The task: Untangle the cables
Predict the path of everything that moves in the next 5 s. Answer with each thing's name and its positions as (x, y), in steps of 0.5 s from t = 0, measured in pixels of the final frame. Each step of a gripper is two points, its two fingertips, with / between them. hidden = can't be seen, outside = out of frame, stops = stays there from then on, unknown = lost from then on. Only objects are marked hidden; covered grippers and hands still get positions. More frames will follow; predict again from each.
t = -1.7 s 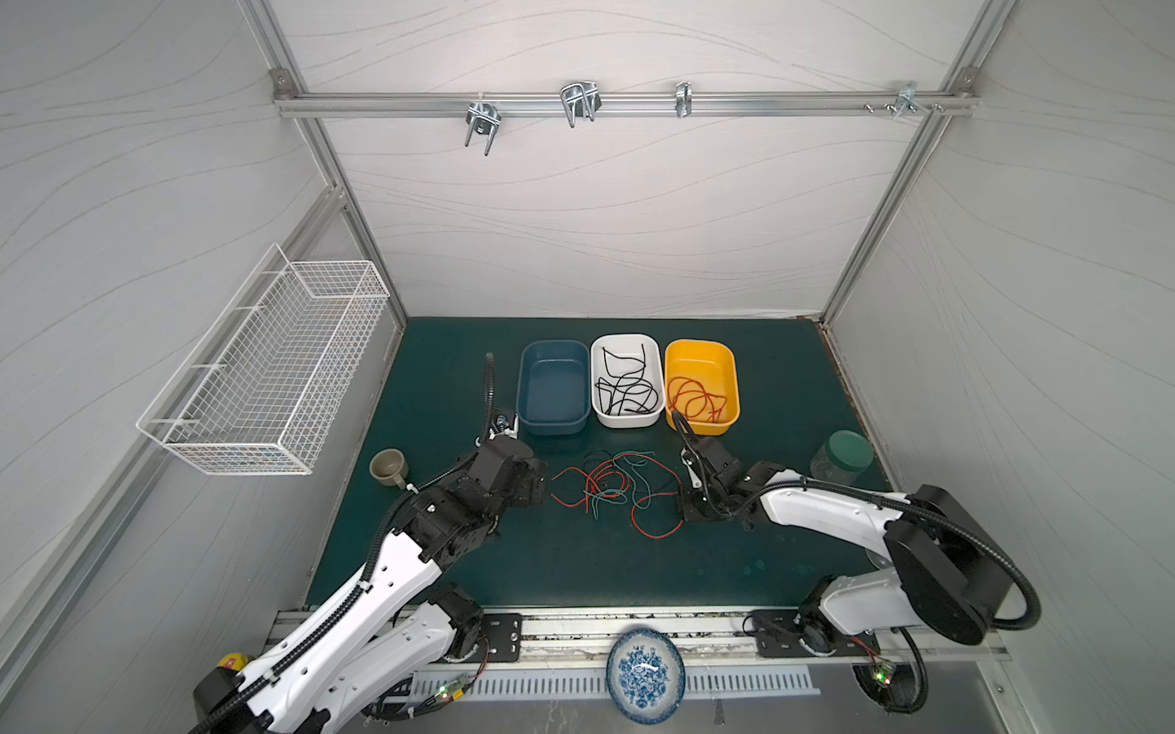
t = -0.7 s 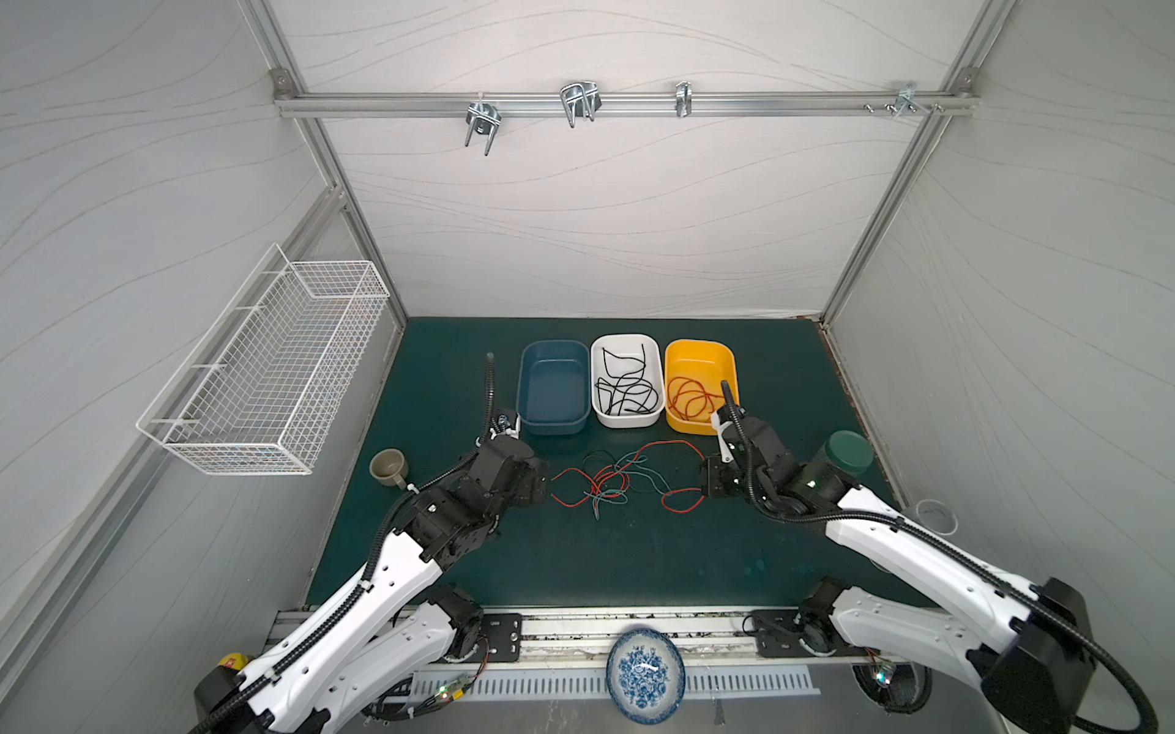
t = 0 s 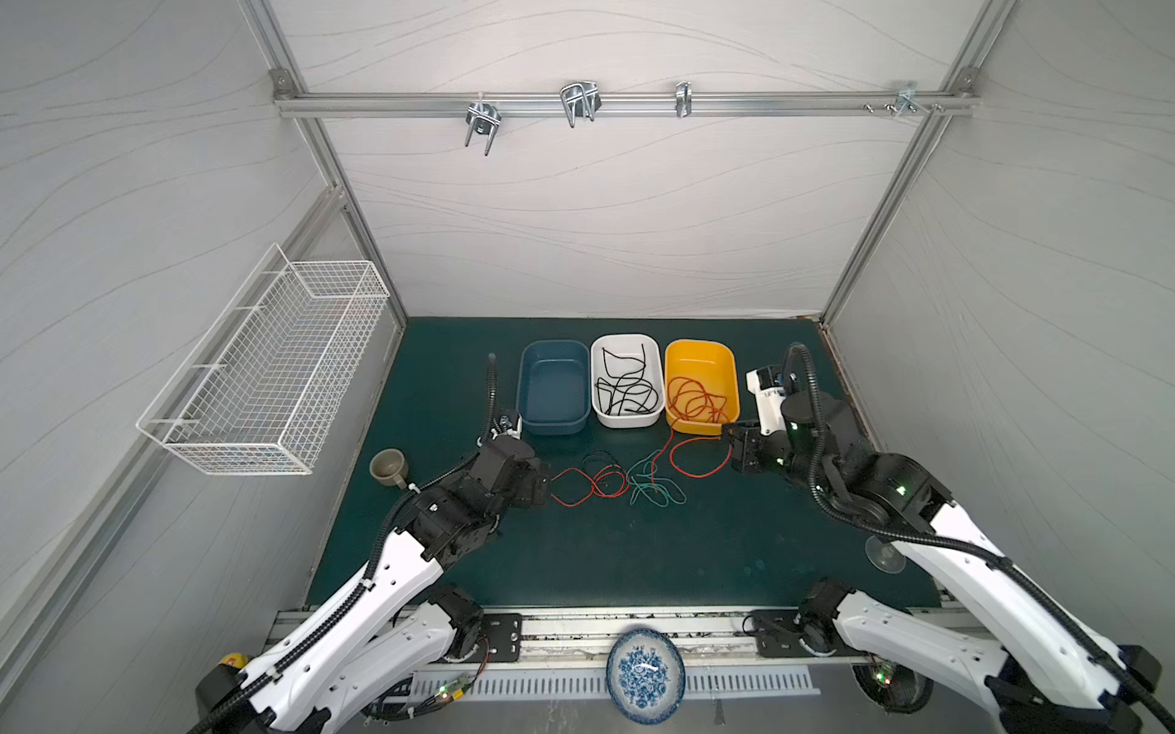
red cable: (690, 451) (690, 432) (695, 408) (707, 385) (709, 377) (703, 380) (698, 387) (695, 395) stops
green cable: (650, 484) (669, 480) (681, 477) stops
green cable: (659, 481) (679, 476) (690, 473) stops
right gripper: (727, 448)/(725, 439) (733, 417)/(731, 409) (740, 392)/(739, 385) (749, 378)/(749, 371) (749, 366)/(749, 359) (731, 360)/(731, 352) (715, 362)/(715, 355) (705, 379)/(705, 371) (698, 395)/(698, 386) (694, 405)/(694, 384) (699, 397)/(699, 372)

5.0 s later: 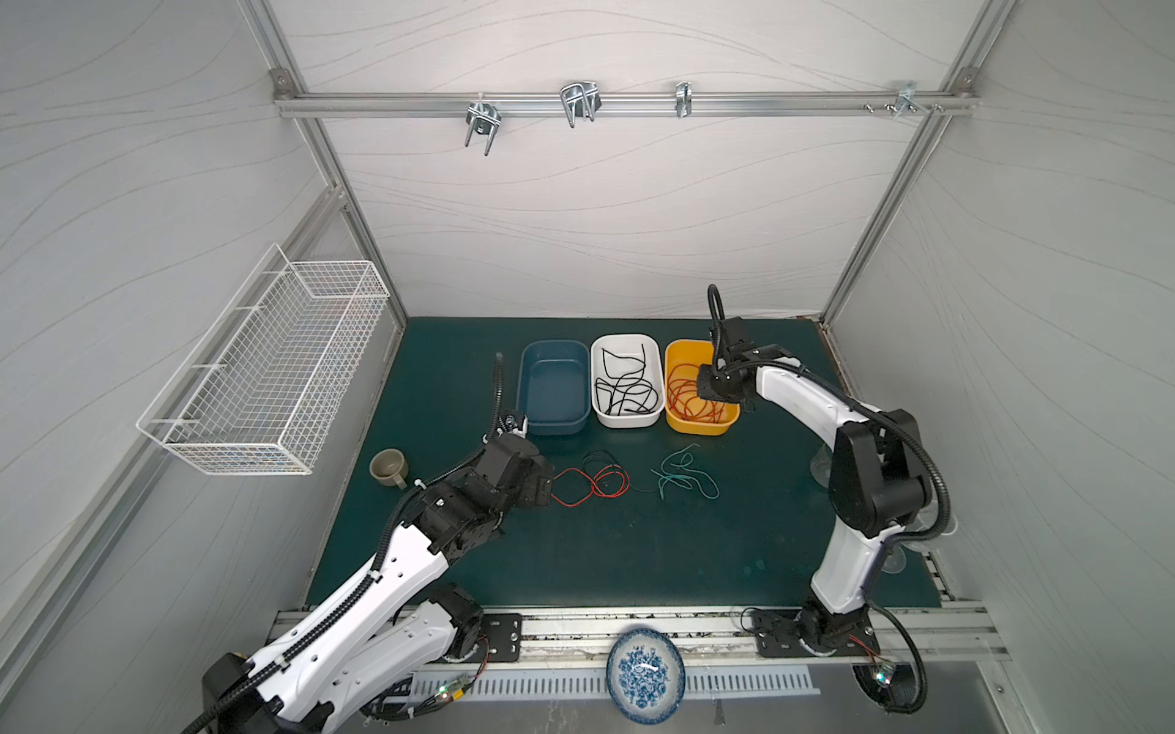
left gripper: (547, 499)/(547, 479) (549, 501)/(549, 479) (558, 502)/(560, 476) (568, 503)/(573, 472) (615, 502)/(621, 473) (653, 496)/(657, 471) (672, 489)/(674, 468) (674, 488)/(677, 470) (674, 484)/(677, 475) (672, 482)/(675, 476) (667, 471)/(672, 466)
right gripper: (699, 396)/(699, 371) (704, 396)/(708, 371) (725, 434)/(722, 406) (748, 477)/(738, 446) (766, 502)/(755, 468) (772, 511)/(761, 475) stops

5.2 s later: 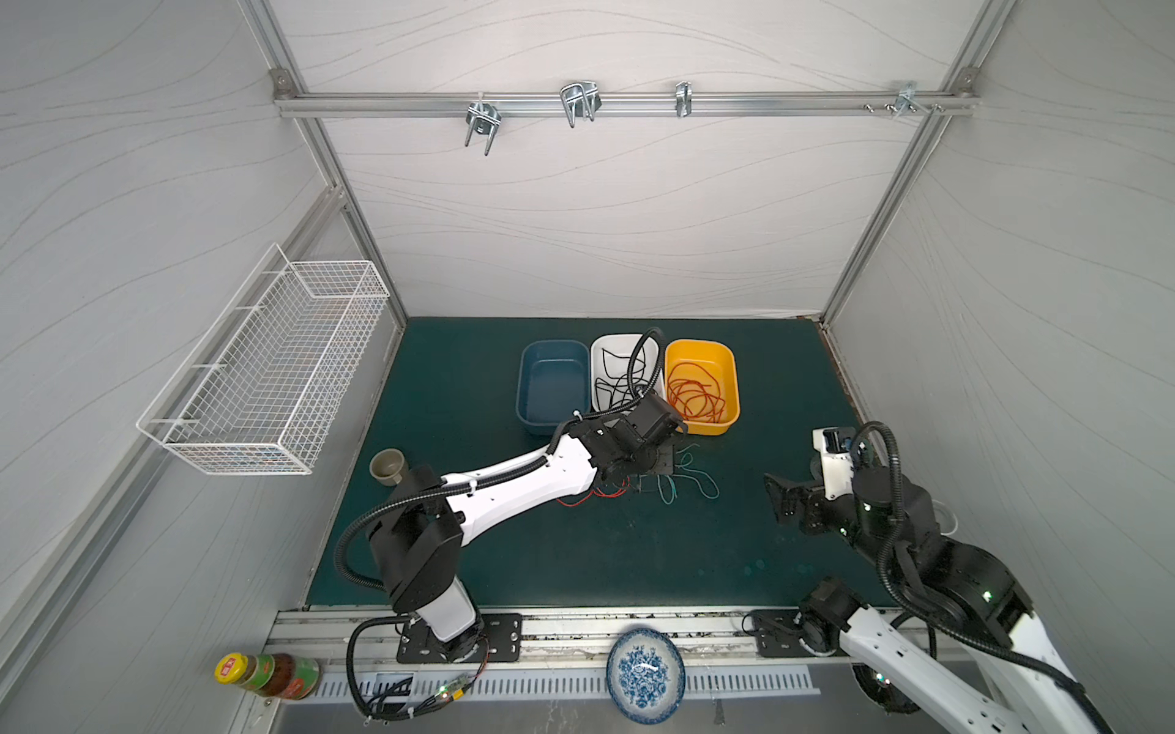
green cable: (663, 473) (609, 447) (574, 415) (556, 403) stops
left gripper: (665, 466)/(670, 462) (612, 430)/(618, 426) (575, 398)/(581, 394) (560, 387)/(566, 383) (560, 387)/(566, 384) (561, 391)/(568, 389) (560, 393)/(569, 389) (558, 393)/(575, 387) (560, 385)/(576, 380) (545, 361)/(560, 352) (521, 435)/(528, 415)
right gripper: (777, 517)/(764, 477) (776, 520)/(763, 477) (775, 521)/(761, 478) (774, 522)/(757, 479) (773, 523)/(754, 479) (773, 523)/(753, 479) (773, 525)/(755, 479) (773, 525)/(755, 479) (773, 525)/(755, 479) (764, 521)/(745, 479) (723, 505)/(713, 469)

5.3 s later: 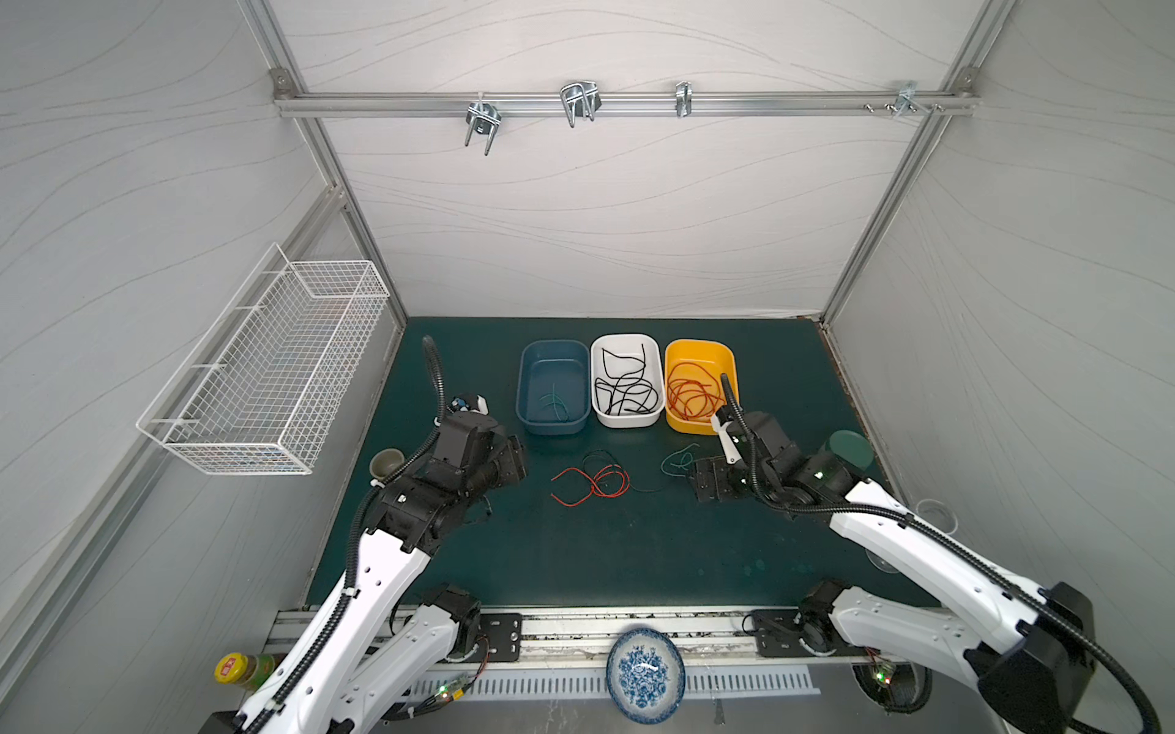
red cable: (591, 484) (591, 484) (591, 484) (595, 485) (595, 482) (592, 468) (621, 444) (655, 410) (673, 398) (689, 390) (697, 395)
left gripper: (520, 477)/(523, 455) (547, 517)/(553, 495) (557, 512)/(566, 493) (563, 505)/(571, 493) (566, 488)/(570, 483) (570, 455)/(573, 449) (598, 422)/(599, 414) (639, 377)/(640, 370) (661, 367)/(665, 361) (683, 361)/(688, 356) (695, 370)/(701, 367)
right gripper: (699, 499)/(696, 464) (690, 495)/(688, 461) (708, 501)/(701, 467) (722, 508)/(709, 474) (730, 514)/(714, 480) (725, 519)/(707, 486) (725, 518)/(706, 484) (744, 520)/(721, 479) (758, 525)/(736, 480) (767, 529)/(746, 481) (767, 530)/(744, 481)

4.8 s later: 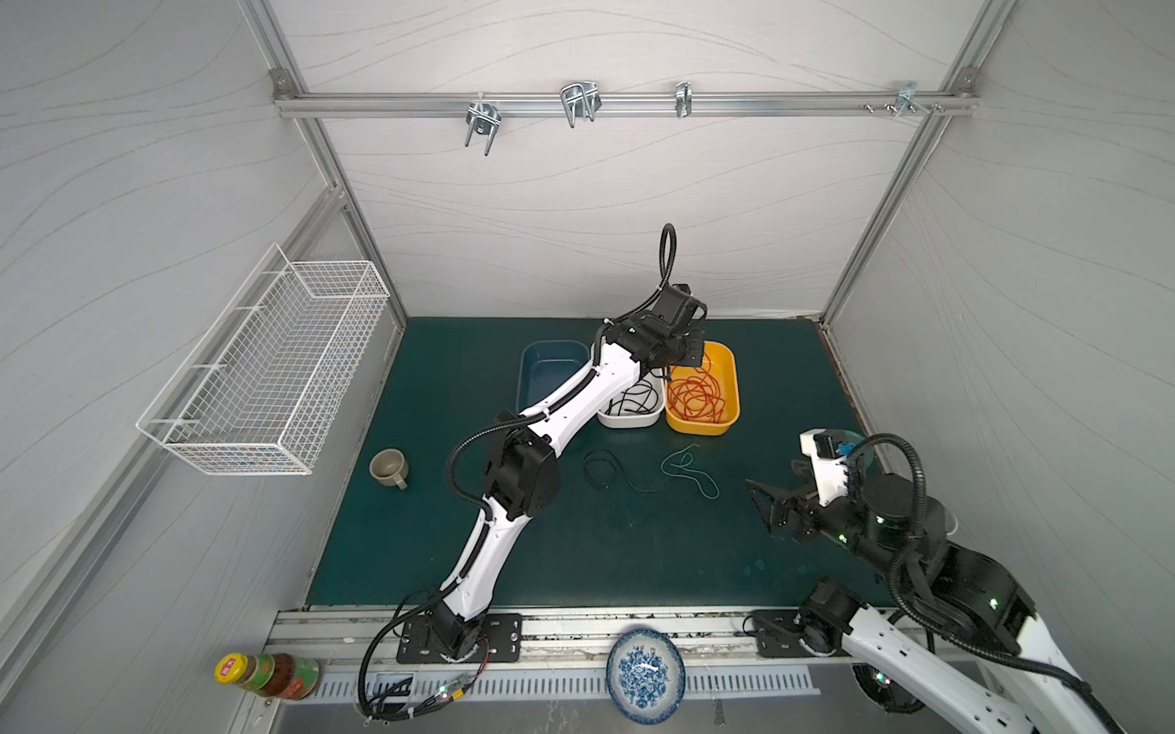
left gripper: (694, 363)/(699, 360) (699, 384)/(705, 380) (701, 400)/(711, 395) (701, 396)/(718, 390) (696, 389)/(714, 380) (653, 419)/(670, 409) (591, 468)/(606, 456) (545, 502)/(558, 484) (522, 514)/(536, 497) stops
right gripper: (767, 530)/(744, 481) (767, 530)/(744, 481) (767, 530)/(744, 481) (767, 530)/(744, 481) (766, 529)/(742, 480) (753, 521)/(730, 478) (725, 509)/(710, 473) (693, 498)/(689, 464) (679, 486)/(678, 458) (681, 475)/(679, 454) (678, 471)/(677, 455)

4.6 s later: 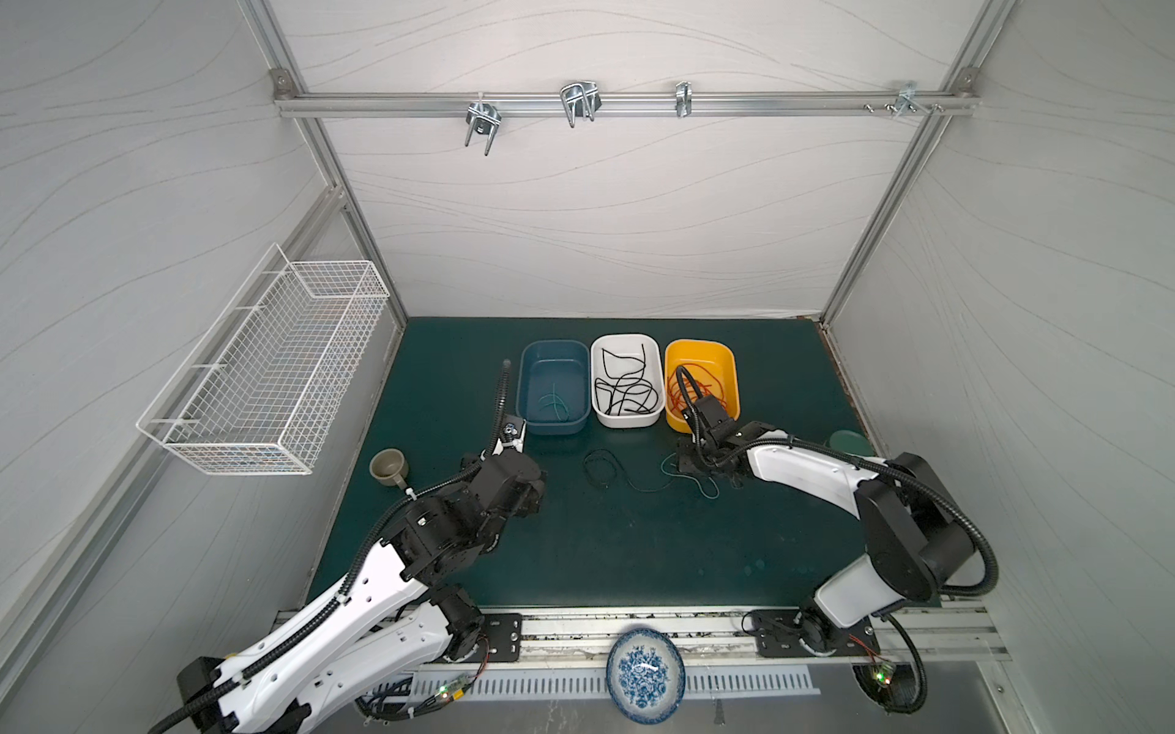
green cable: (690, 473) (690, 470) (689, 467) (685, 457) (668, 429) (611, 400) (562, 389) (554, 398) stops
left gripper: (527, 510)/(542, 494) (528, 509)/(542, 493) (528, 509)/(543, 492) (529, 508)/(543, 492) (525, 509)/(540, 493) (519, 508)/(535, 494) (512, 506)/(531, 494) stops
right gripper: (681, 473)/(679, 453) (678, 470)/(677, 456) (675, 467)/(675, 458) (673, 455)/(673, 448) (659, 424)/(659, 415) (610, 387)/(609, 379) (564, 373)/(561, 366) (552, 388)/(549, 381) (551, 400)/(547, 391) stops

